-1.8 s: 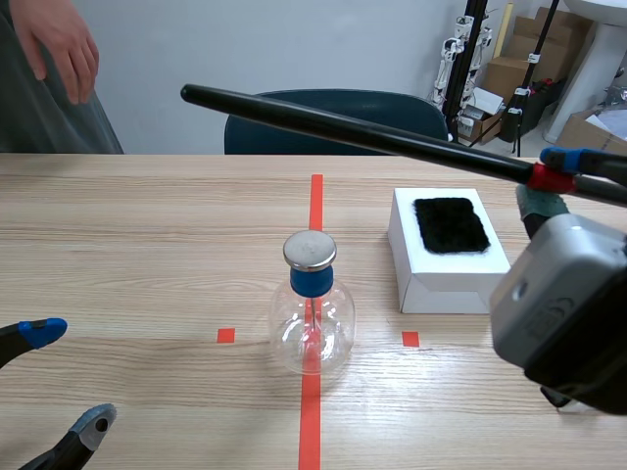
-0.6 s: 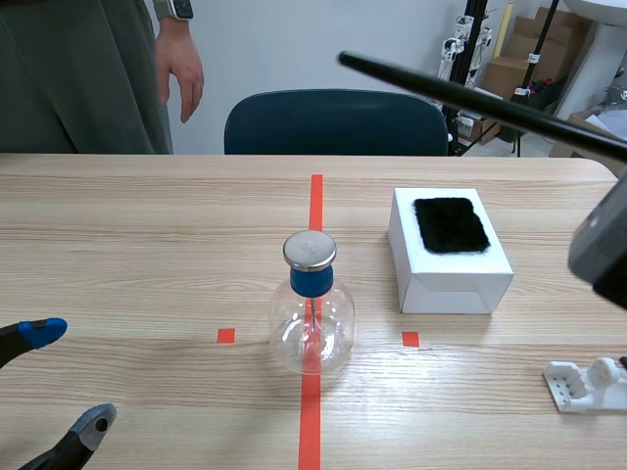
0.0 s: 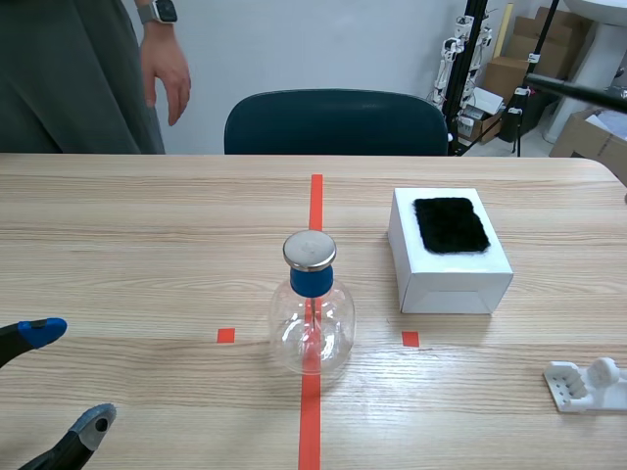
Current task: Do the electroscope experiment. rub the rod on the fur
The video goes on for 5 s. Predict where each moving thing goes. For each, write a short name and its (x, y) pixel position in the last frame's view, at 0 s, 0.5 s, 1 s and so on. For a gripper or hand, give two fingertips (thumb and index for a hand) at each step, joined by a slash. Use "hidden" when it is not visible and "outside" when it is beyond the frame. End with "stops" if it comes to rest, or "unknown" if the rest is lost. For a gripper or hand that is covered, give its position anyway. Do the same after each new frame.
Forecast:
black rod with red tape band: (600, 98) (529, 98) (529, 160) (529, 174) (535, 184) (539, 187) (544, 183) (541, 181) (537, 183) stops
hand on the left: outside outside outside (62, 110)/(62, 119) (83, 107)/(83, 118) (171, 89)/(170, 102) (201, 79)/(200, 92) (167, 89)/(165, 102) (273, 81)/(265, 93) (425, 89)/(416, 102) (525, 88)/(513, 100)
hand on the right: (150, 106)/(171, 124) (10, 110)/(39, 136) (153, 94)/(172, 111) (246, 67)/(255, 80) (286, 56)/(294, 71) (357, 54)/(362, 69) (379, 56)/(383, 73) (355, 49)/(360, 70) (447, 46)/(446, 62) (553, 42)/(550, 57) outside
robot's right gripper: outside outside (597, 128)/(595, 118) (594, 147)/(591, 138) (597, 146)/(594, 137) (594, 156)/(592, 147) (604, 158)/(601, 150) (602, 159)/(600, 150) (595, 163)/(593, 154) (596, 164)/(594, 155) (601, 162)/(599, 152)

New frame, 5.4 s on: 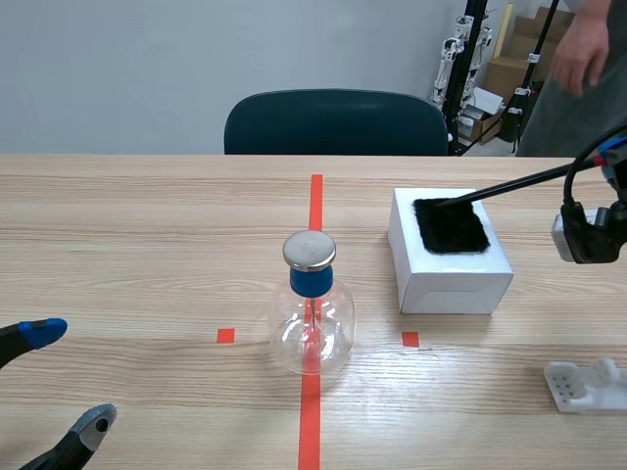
black rod with red tape band: (533, 179) (538, 183) (534, 184) (534, 186) (534, 187) (550, 188) (539, 101) (529, 84) (404, 258) (404, 244) (403, 236)
hand on the left: (593, 84)/(579, 95) (564, 43)/(557, 56) (473, 42)/(467, 50) (353, 37)/(350, 46) (233, 31)/(232, 42) (141, 88)/(139, 97) (68, 120)/(69, 133) (146, 103)/(147, 114) (407, 25)/(402, 50) outside outside
hand on the right: outside outside (619, 72)/(618, 96) (468, 69)/(468, 91) (316, 65)/(317, 86) (356, 76)/(365, 88) (299, 49)/(304, 64) (312, 47)/(321, 65) outside outside outside
robot's right gripper: (603, 161)/(601, 152) (609, 164)/(607, 155) (600, 168)/(598, 159) (594, 172)/(592, 163) (601, 171)/(598, 161) (625, 166)/(625, 156) outside outside (495, 268)/(505, 251) (490, 280)/(502, 262) (492, 277)/(505, 260)

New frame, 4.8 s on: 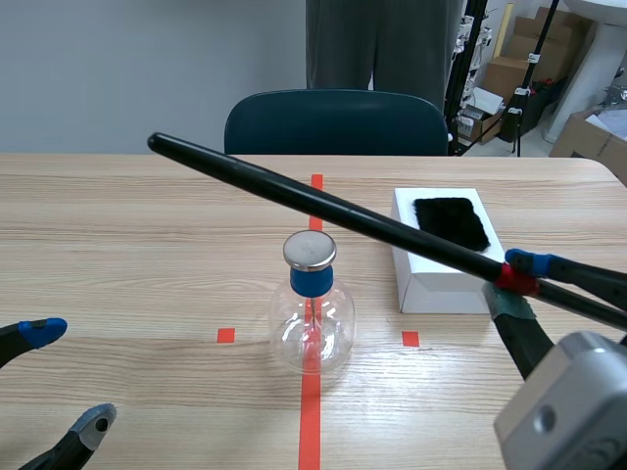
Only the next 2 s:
hand on the right: outside outside (377, 12)/(384, 23) (313, 19)/(326, 29) (249, 25)/(267, 35)

